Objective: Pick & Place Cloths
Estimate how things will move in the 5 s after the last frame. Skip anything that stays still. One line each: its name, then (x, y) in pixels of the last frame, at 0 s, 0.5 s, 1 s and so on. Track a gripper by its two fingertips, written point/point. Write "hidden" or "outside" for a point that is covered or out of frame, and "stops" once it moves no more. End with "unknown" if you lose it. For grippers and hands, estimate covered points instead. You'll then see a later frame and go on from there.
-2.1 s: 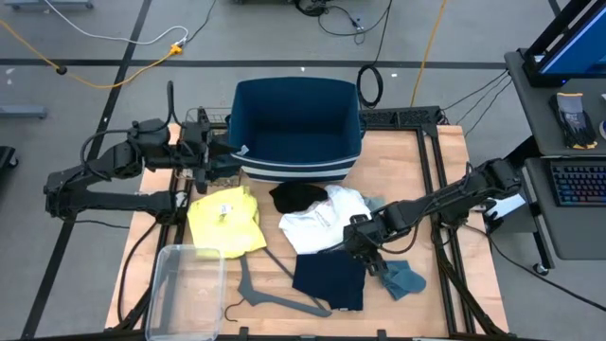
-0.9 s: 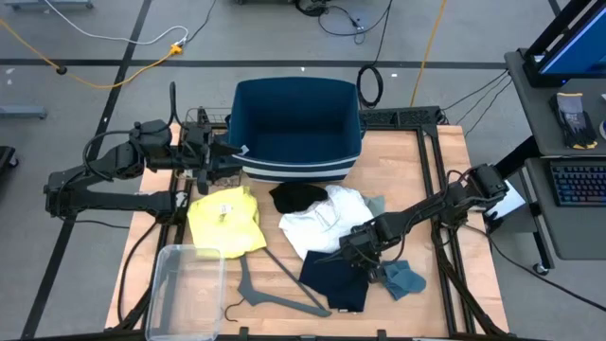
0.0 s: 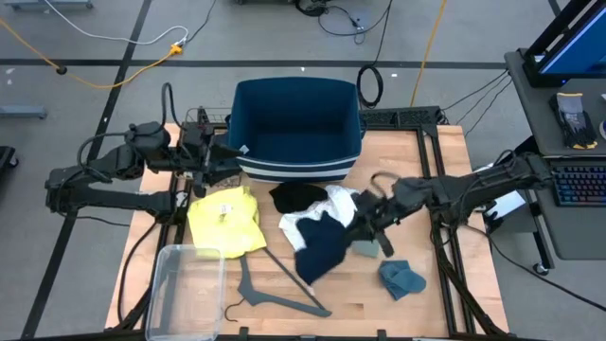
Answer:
navy blue garment: (320, 246) (316, 185) (321, 151) (321, 148) (317, 145) (313, 145) (312, 155) (315, 159) (276, 144) (228, 118) (202, 119)
robot's left gripper: (245, 154)/(243, 169) (259, 159)/(255, 177) (275, 147)/(274, 169) (307, 141)/(311, 163) (316, 131)/(322, 152) (311, 123)/(320, 150) (314, 126)/(322, 153) (325, 148)/(327, 157) (285, 144)/(285, 144) (220, 103)/(221, 103) (193, 107)/(194, 107)
robot's right gripper: (337, 238)/(337, 238) (335, 168)/(335, 168) (343, 134)/(343, 134) (334, 135)/(334, 135) (327, 140)/(327, 140) (323, 147)/(323, 147) (322, 152)/(322, 152) (321, 158)/(321, 158) (318, 176)/(317, 171) (319, 190)/(317, 183) (334, 191)/(334, 190)

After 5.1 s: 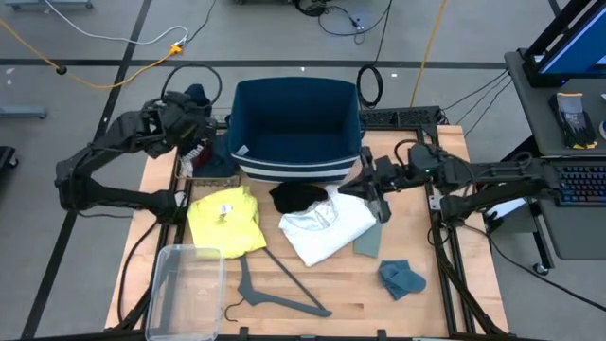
navy blue garment: (198, 121) (207, 147) (210, 154) stops
robot's left gripper: (193, 109)/(193, 109) (204, 121)/(204, 121) (213, 131)/(213, 131) (214, 136)/(218, 136) (205, 127)/(217, 127) (213, 125)/(221, 125) (213, 141)/(213, 141) (201, 145)/(204, 145) (196, 124)/(201, 123) (211, 124)/(215, 126) (225, 140)/(225, 145)
robot's right gripper: (339, 190)/(338, 190) (350, 187)/(350, 187) (350, 189)/(350, 189) (350, 189)/(350, 189) (350, 188)/(350, 188) (350, 188)/(350, 188) (350, 189)/(350, 189) (349, 189)/(349, 189) (350, 189)/(350, 189) (350, 191)/(350, 191) (353, 201)/(353, 200)

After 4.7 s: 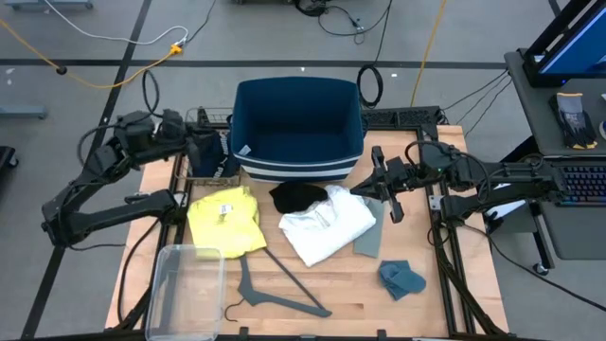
gray socks: (369, 226) (369, 226) (369, 226) (369, 226) (369, 226) (369, 226) (369, 226) (372, 226) (370, 212) (352, 183) (328, 168)
robot's left gripper: (218, 131)/(220, 134) (226, 145)/(226, 146) (227, 141)/(228, 145) (232, 139)/(233, 146) (230, 129)/(232, 142) (229, 127)/(232, 141) (229, 127)/(232, 141) (229, 127)/(232, 141) (230, 130)/(232, 143) (235, 132)/(235, 146) (258, 131)/(256, 149)
robot's right gripper: (350, 192)/(350, 192) (364, 200)/(364, 200) (379, 204)/(380, 199) (377, 212)/(380, 197) (376, 214)/(381, 199) (375, 208)/(382, 194) (379, 212)/(386, 201) (382, 208)/(383, 207) (380, 200)/(380, 200) (366, 173)/(366, 172) (340, 161)/(340, 161)

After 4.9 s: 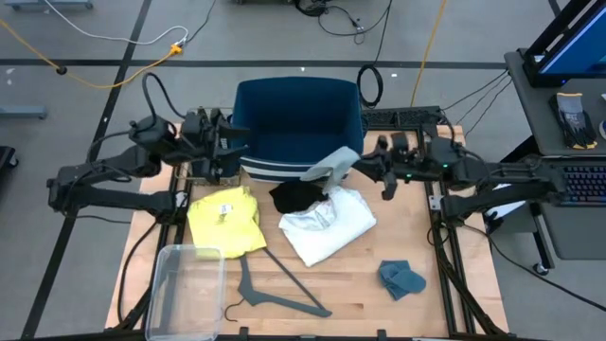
gray socks: (333, 167) (309, 171) (300, 174) (303, 175) (305, 179) (293, 188) (281, 197) (236, 235) (193, 265) (177, 281) (190, 288)
robot's left gripper: (253, 130)/(251, 147) (281, 149)/(279, 168) (295, 158)/(295, 177) (304, 161)/(305, 178) (309, 162)/(311, 174) (310, 170)/(310, 171) (276, 190)/(275, 190) (244, 226)/(244, 226) (206, 245)/(206, 245) (193, 277)/(193, 277) (205, 277)/(205, 277)
robot's right gripper: (347, 161)/(347, 161) (322, 163)/(322, 163) (312, 165)/(312, 165) (311, 164)/(311, 164) (312, 163)/(312, 163) (312, 170)/(312, 169) (312, 192)/(312, 186) (312, 187)/(312, 180) stops

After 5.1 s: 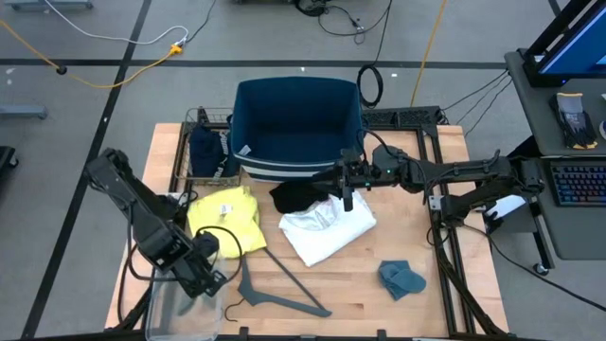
gray socks: (192, 290) (205, 286) stops
robot's left gripper: (206, 276)/(206, 276) (206, 270)/(209, 272) (198, 268)/(210, 280) (195, 264)/(209, 276) (214, 238)/(225, 248) (220, 231)/(230, 242) (222, 229)/(232, 241) stops
robot's right gripper: (312, 184)/(312, 177) (313, 190)/(313, 183) (318, 216)/(315, 205) (318, 213)/(316, 200) (316, 216)/(311, 201) (312, 206)/(310, 192) (316, 204)/(313, 191) (314, 199)/(314, 196) (314, 198)/(314, 198) (314, 201)/(314, 199) (312, 206)/(310, 195)

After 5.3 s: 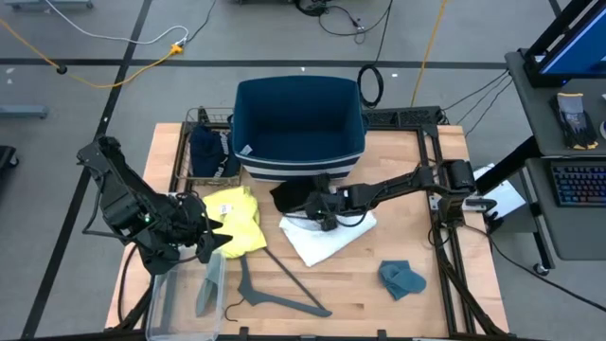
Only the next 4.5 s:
black socks: (297, 197) (298, 197) (300, 201) (302, 213) (296, 235) (295, 232) (296, 238) (298, 240) (285, 248) (252, 260)
robot's left gripper: (224, 226)/(233, 238) (225, 224)/(234, 236) (227, 220)/(236, 231) (246, 204)/(254, 219) (262, 193)/(267, 213) (286, 203)/(288, 227) (305, 221)/(303, 244) (315, 232)/(314, 241) (295, 254)/(295, 254) (262, 262)/(262, 262)
robot's right gripper: (315, 203)/(313, 193) (313, 198)/(313, 198) (307, 199)/(307, 199) (302, 202)/(302, 202) (302, 211)/(302, 211) (297, 218)/(297, 218) (296, 220)/(296, 220) (296, 221)/(296, 221) (299, 232)/(297, 225) (302, 236)/(300, 221)

